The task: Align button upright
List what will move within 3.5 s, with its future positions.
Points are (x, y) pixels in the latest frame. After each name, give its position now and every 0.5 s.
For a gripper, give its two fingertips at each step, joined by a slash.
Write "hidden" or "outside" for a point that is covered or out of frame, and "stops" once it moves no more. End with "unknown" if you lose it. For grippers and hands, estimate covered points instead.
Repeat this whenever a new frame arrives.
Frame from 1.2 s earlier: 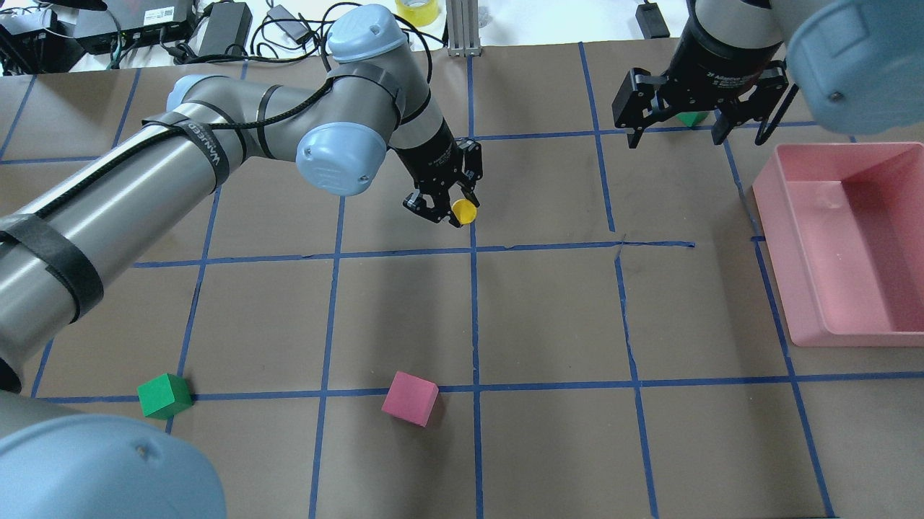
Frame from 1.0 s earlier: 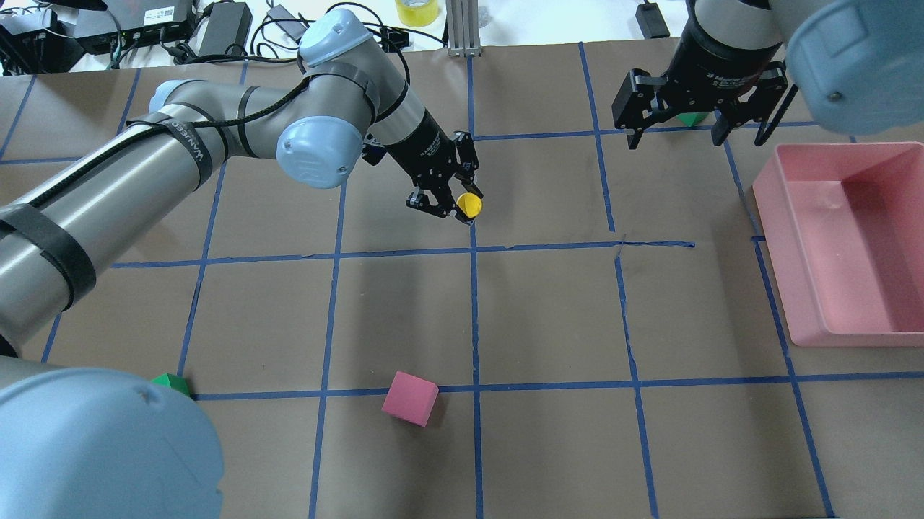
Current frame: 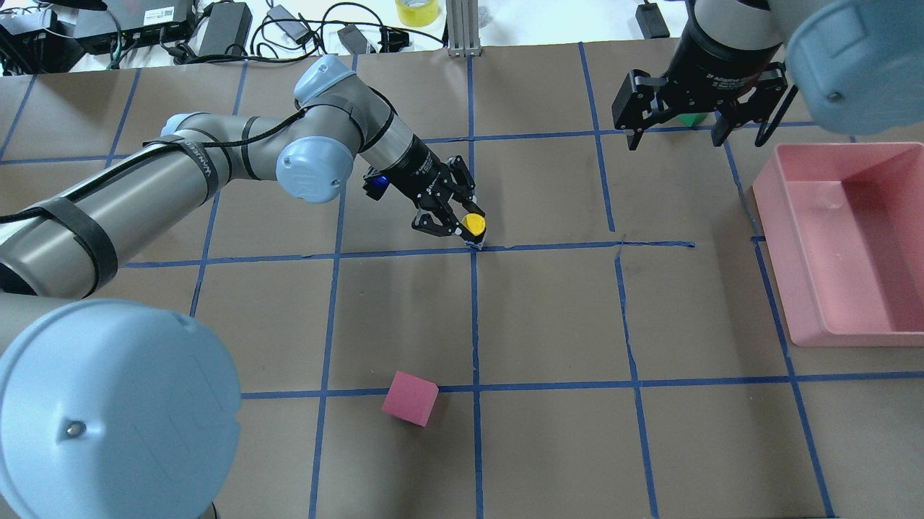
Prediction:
robot's left gripper: (470, 236)/(479, 217) (462, 243)/(477, 210) (411, 221)/(443, 180) (322, 200)/(384, 181) (242, 164)/(316, 172) (214, 153)/(287, 159) (222, 144)/(294, 147) (222, 143)/(294, 146)

